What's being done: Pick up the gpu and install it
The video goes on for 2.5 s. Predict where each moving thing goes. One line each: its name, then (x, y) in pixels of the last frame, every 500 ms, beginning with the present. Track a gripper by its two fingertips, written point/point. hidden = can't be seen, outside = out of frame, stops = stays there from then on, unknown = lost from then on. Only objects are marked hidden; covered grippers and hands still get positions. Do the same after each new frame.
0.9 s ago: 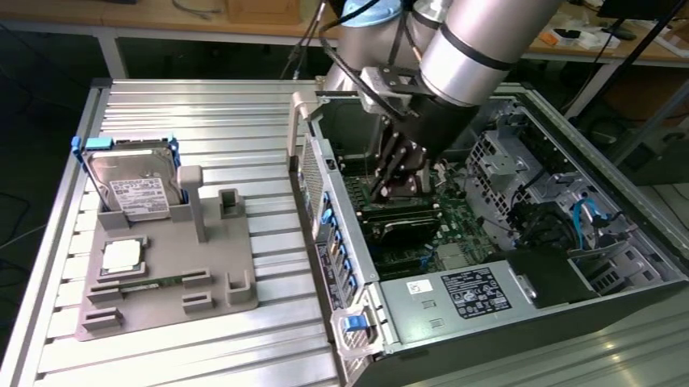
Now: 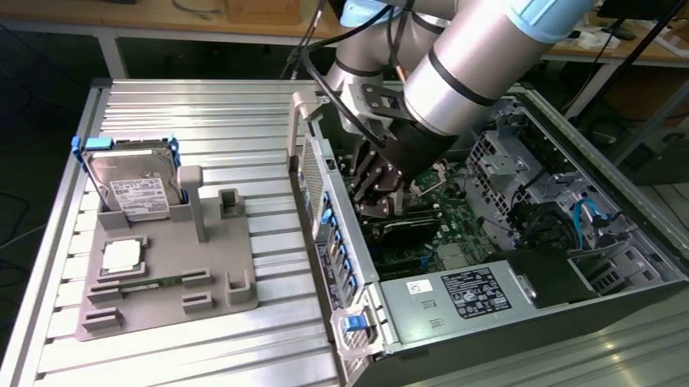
gripper: (345, 208)/(346, 214) (348, 201)/(350, 207) (353, 201)/(354, 207) (361, 201)/(363, 207) (371, 201)/(373, 207) (382, 201)/(384, 206)

